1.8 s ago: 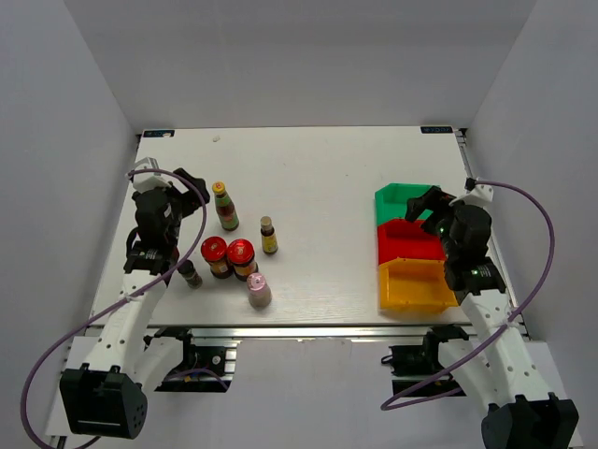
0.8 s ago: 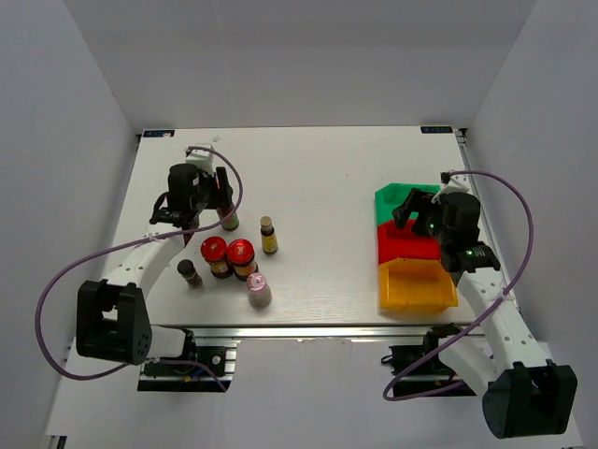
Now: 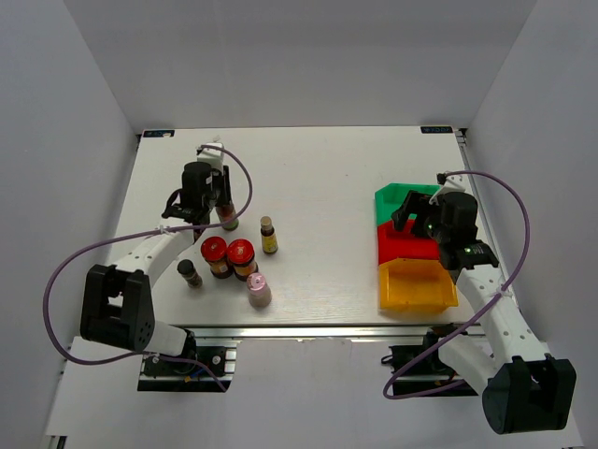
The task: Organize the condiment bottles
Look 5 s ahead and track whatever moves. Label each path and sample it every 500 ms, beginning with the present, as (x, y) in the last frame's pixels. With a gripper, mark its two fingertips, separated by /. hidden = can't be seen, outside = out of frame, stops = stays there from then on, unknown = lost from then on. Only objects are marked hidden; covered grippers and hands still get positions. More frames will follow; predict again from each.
yellow-capped red sauce bottle: (225, 208) (234, 198) (273, 201) (304, 202) (309, 200) (308, 205) (307, 208) (308, 208) (309, 210) (311, 217) (357, 193)
robot's left gripper: (217, 186)/(229, 187) (228, 175)/(240, 177) (282, 161)/(290, 168) (305, 178)/(310, 187) (309, 175)/(314, 184) (308, 179)/(313, 188) (307, 182)/(312, 190) (308, 181)/(313, 190) (309, 181)/(314, 189) (308, 157)/(319, 182) (288, 162)/(308, 180)
robot's right gripper: (393, 214)/(421, 218) (377, 207)/(402, 203) (338, 211)/(351, 187) (305, 208)/(315, 185) (289, 208)/(296, 187) (288, 204)/(296, 184) (290, 207)/(296, 188) (288, 212)/(292, 193) (289, 207)/(293, 193) (295, 219)/(301, 207) (328, 186)/(340, 176)

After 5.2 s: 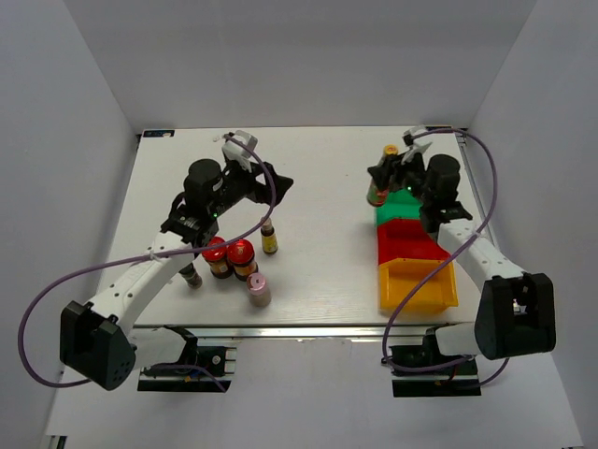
yellow-capped red sauce bottle: (382, 178) (425, 183) (422, 193) (423, 196) (425, 197) hidden (425, 197) (425, 197) (425, 197) (425, 197) hidden
small yellow-label bottle: (268, 236) (268, 236) (268, 236) (268, 236) (268, 236) (268, 236) (268, 236) (268, 236) (300, 223) (356, 200) (400, 191)
robot's left gripper: (266, 167)/(292, 179) (246, 174)/(275, 179) (243, 177)/(271, 180) (243, 178)/(271, 181) (241, 181)/(270, 183) (209, 194)/(237, 184) (195, 194)/(222, 180) stops
robot's right gripper: (368, 167)/(383, 161) (412, 172)/(428, 169) (407, 189)/(422, 185) (411, 190)/(427, 186) (411, 177)/(439, 171) (354, 161)/(381, 143) (276, 240)/(292, 218) (253, 237)/(268, 219) (259, 230)/(267, 222) (326, 178)/(338, 173) (394, 176)/(407, 175)

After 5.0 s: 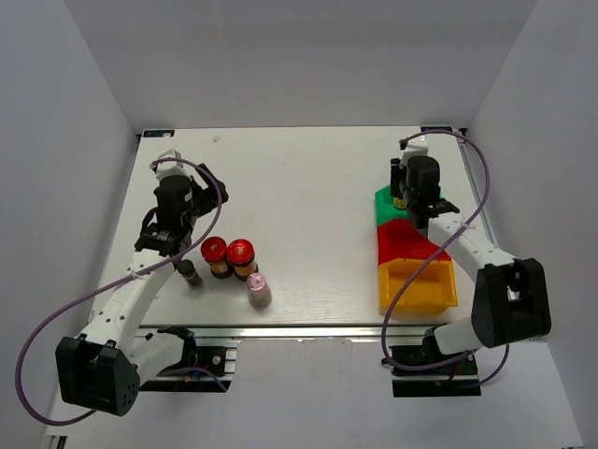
red-lidded jar: (243, 259) (243, 259) (243, 259) (243, 259) (243, 259) (243, 259) (243, 259) (267, 247) (309, 226) (384, 222) (423, 231)
pink-capped shaker: (259, 290) (259, 290) (259, 290) (259, 290) (259, 290) (259, 290) (259, 290) (263, 292) (269, 294) stops
robot's left gripper: (195, 197)/(222, 184) (194, 197)/(221, 184) (195, 197)/(222, 184) (196, 197)/(223, 184) (198, 197)/(225, 184) (192, 205)/(218, 190) (188, 207)/(214, 192) (187, 207)/(213, 192) (188, 209)/(215, 193) stops
robot's right gripper: (395, 178)/(407, 176) (392, 188)/(404, 188) (389, 185)/(411, 185) (384, 175)/(413, 174) (307, 228)/(325, 207) (247, 268)/(260, 245) (234, 270)/(247, 246) (233, 268)/(244, 247) (289, 233)/(309, 218) (395, 218)/(422, 219) (423, 218)/(450, 224)

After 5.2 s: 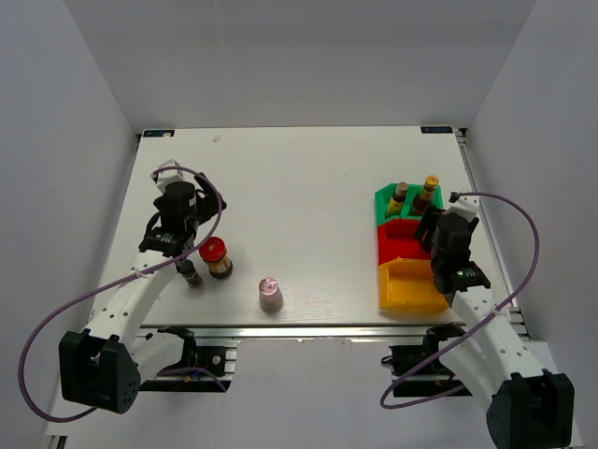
red-lidded jar: (216, 257) (216, 257) (216, 257) (216, 257) (216, 257) (215, 257) (220, 259) (264, 234) (341, 212) (394, 228) (403, 234)
robot's right gripper: (425, 221)/(451, 228) (415, 227)/(443, 236) (421, 196)/(451, 204) (301, 240)/(321, 219) (225, 269)/(233, 242) (208, 267)/(217, 239) (203, 263)/(212, 241) (243, 244)/(256, 225) (337, 204)/(361, 195) (389, 218)/(416, 217) (393, 229)/(419, 230)

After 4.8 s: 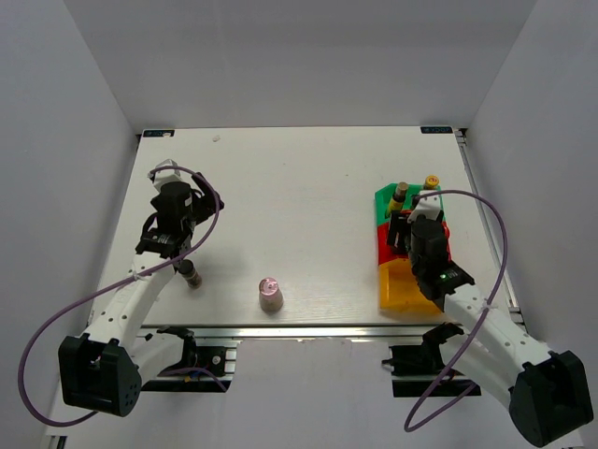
pink-capped shaker: (270, 295) (270, 295) (270, 295) (270, 295) (270, 295) (271, 293) (291, 276) (376, 273) hidden hidden hidden
robot's right gripper: (394, 222)/(420, 222) (390, 228)/(420, 230) (378, 205)/(408, 203) (306, 277)/(318, 251) (271, 300)/(276, 270) (259, 296)/(263, 278) (279, 267)/(290, 252) (373, 257)/(392, 256) (420, 263)/(439, 271) (426, 259)/(445, 268) (428, 254)/(445, 263)

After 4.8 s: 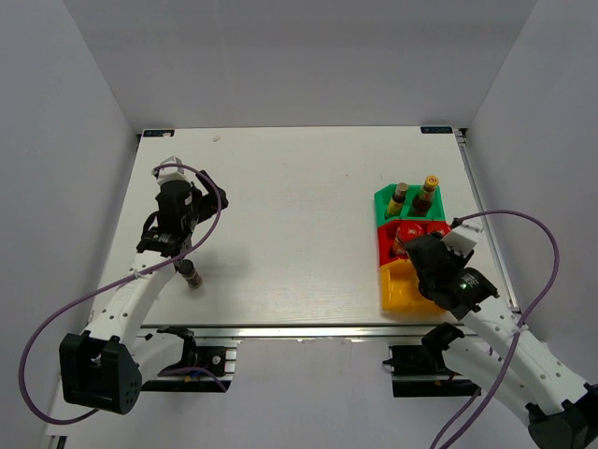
black-capped spice shaker: (190, 274) (190, 274) (190, 274) (190, 274) (190, 274) (190, 274) (190, 274) (190, 274) (190, 274) (190, 274) (205, 276)
robot's left gripper: (196, 204)/(223, 191) (197, 205)/(223, 192) (197, 205)/(224, 192) (194, 205)/(221, 192) (194, 205)/(221, 192) (194, 207)/(221, 193) (183, 214)/(209, 198) (172, 214)/(197, 196) (162, 216)/(187, 195) stops
robot's right gripper: (428, 254)/(446, 263) (429, 259)/(447, 269) (436, 268)/(452, 280) (433, 266)/(458, 284) (424, 253)/(455, 270) (382, 230)/(414, 233) (246, 275)/(260, 249) (196, 286)/(204, 258) (180, 283)/(186, 256) (180, 278)/(184, 264) (199, 280)/(203, 266)

